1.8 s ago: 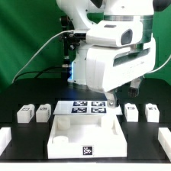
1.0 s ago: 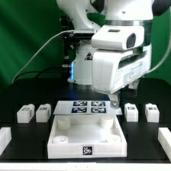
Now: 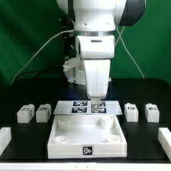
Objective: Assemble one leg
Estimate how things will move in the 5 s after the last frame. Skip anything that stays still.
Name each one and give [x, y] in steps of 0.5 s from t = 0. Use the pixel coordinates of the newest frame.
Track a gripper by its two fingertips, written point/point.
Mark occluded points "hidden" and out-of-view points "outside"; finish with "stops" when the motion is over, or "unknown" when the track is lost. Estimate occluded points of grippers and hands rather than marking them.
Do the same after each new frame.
white square tabletop: [87, 137] [87, 137] [87, 137] [88, 138] [89, 139] [105, 143] [123, 147] [129, 147] stops
gripper: [96, 109]/[93, 99] [85, 127]/[85, 116] [84, 127]/[84, 119] [84, 123]/[84, 122] [84, 123]/[84, 122] [100, 131]/[100, 130] [118, 134]/[118, 133] [122, 135]/[122, 134] [123, 140]/[120, 129] [123, 141]/[119, 129] [126, 125]/[127, 116]

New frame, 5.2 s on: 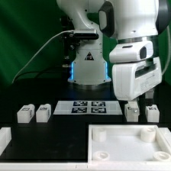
white table leg with tags: [152, 113] [152, 113] [152, 113] [152, 113] [152, 113] [152, 113] [152, 113] [152, 113] [154, 113] [155, 113] [155, 105]
gripper: [135, 116]/[142, 108] [135, 115]/[154, 108] [148, 112]/outside [145, 111]/[169, 108] [142, 111]/[167, 108] [147, 109]/outside [144, 112]/[168, 110] [146, 113]/[168, 113] [148, 113]/[165, 113] [151, 113]/[162, 113] [152, 107]/[162, 106]

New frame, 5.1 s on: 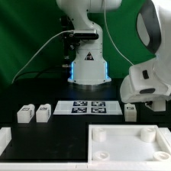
white table leg with tags: [156, 103] [151, 94] [149, 88] [155, 94] [160, 101] [164, 121] [164, 132] [163, 134] [162, 138] stops
gripper: [151, 104]/[162, 102] [142, 80]/[155, 78] [145, 86]/[159, 84] [151, 81]/[166, 80] [152, 96]/[168, 93] [160, 121]/outside [157, 127]/outside [156, 129]/outside [155, 135]/outside [156, 134]/outside [146, 136]/outside

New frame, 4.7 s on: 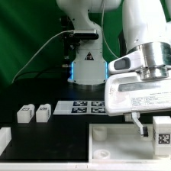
gripper: [153, 135]/outside [146, 136]/outside [145, 136]/outside [145, 122]/outside [146, 126]/outside [145, 134]/outside [155, 133]/outside [157, 132]/outside [161, 130]/[169, 137] [160, 130]/[168, 140] [149, 131]/outside

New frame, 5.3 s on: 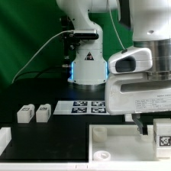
gripper: [148, 133]/outside [156, 133]/outside [156, 130]/[169, 135] [157, 129]/[165, 136] [154, 128]/outside [147, 132]/outside [150, 135]/outside [156, 132]/outside [158, 130]/[164, 137] [156, 127]/[169, 141] [152, 129]/outside

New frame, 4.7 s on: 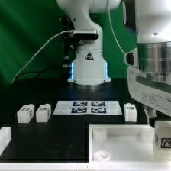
gripper: [158, 127]/outside [149, 130]/outside [150, 133]/outside [159, 132]/outside [166, 131]/outside [168, 131]/[169, 140] [160, 129]/outside [153, 132]/outside [156, 134]/outside [157, 133]/outside [164, 131]/[169, 138]

